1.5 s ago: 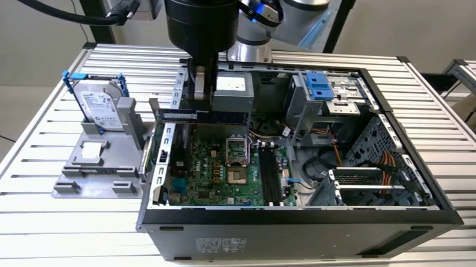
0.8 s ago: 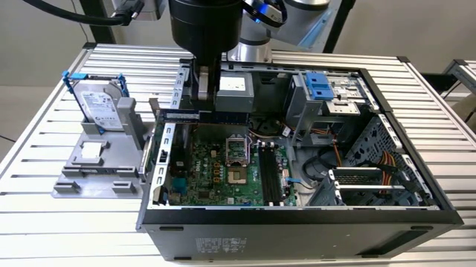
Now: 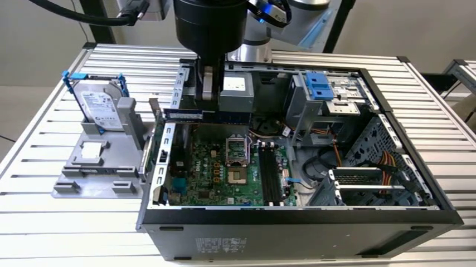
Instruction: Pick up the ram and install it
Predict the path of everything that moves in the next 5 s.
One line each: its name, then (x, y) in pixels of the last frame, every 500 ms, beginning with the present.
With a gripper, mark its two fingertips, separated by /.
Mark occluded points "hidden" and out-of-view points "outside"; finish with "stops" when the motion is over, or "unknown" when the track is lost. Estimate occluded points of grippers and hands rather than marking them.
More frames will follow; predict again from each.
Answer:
RAM stick: (207, 117) (209, 117) (211, 117) (213, 117) (215, 117) (216, 117) (218, 117) (220, 117) (222, 117) (224, 117) (227, 117)
gripper: (211, 117)/(211, 117) (212, 117)/(212, 117) (214, 117)/(214, 117) (216, 117)/(216, 117) (218, 117)/(218, 117) (219, 117)/(219, 117) (221, 117)/(221, 117) (223, 117)/(223, 117) (224, 117)/(224, 117) stops

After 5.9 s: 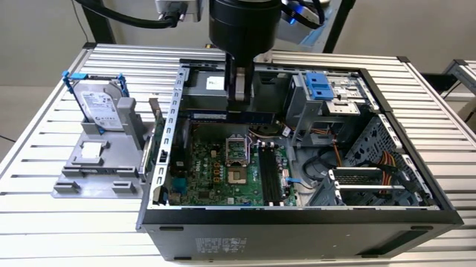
RAM stick: (231, 117) (236, 117) (241, 117) (246, 117) (251, 117) (255, 118) (260, 118) (265, 118) (269, 118) (274, 118) (278, 118)
gripper: (234, 117)/(234, 117) (238, 117)/(238, 117) (243, 118)/(243, 118) (248, 118)/(248, 118) (253, 118)/(253, 118) (257, 118)/(257, 118) (262, 118)/(262, 118) (266, 118)/(266, 118) (271, 118)/(271, 118) (275, 118)/(275, 118) (279, 118)/(279, 118)

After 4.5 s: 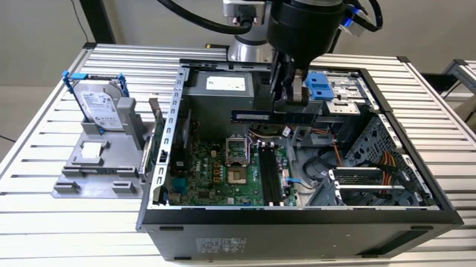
RAM stick: (274, 118) (278, 118) (282, 118) (287, 118) (290, 118) (293, 118) (296, 118) stops
gripper: (275, 118)/(275, 118) (279, 118)/(279, 118) (284, 118)/(284, 118) (288, 118)/(288, 118) (292, 118)/(292, 118) (296, 118)/(296, 118) stops

